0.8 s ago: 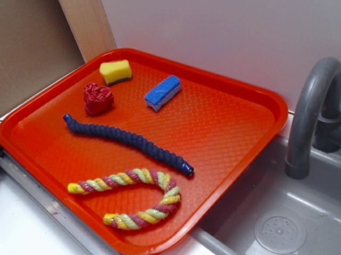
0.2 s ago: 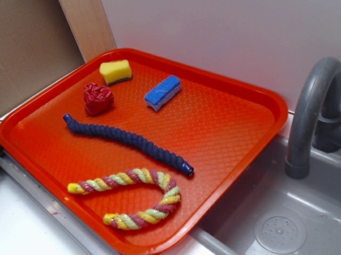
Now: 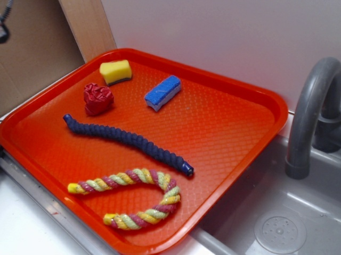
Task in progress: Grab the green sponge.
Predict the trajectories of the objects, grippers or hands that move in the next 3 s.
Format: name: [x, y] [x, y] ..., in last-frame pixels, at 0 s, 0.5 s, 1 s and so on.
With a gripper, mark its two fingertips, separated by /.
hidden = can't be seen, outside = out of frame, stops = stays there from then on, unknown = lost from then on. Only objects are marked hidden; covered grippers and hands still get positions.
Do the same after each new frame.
yellow sponge with green pad: [116, 72] [116, 72] [116, 72] [116, 72] [116, 73] [96, 53] [85, 40]
robot's right gripper: outside/[1, 31] [76, 35]/[79, 53] [100, 55]/[103, 71] [106, 65]/[110, 82] [109, 70]/[113, 82] [93, 65]/[98, 73] [54, 23]/[64, 28]

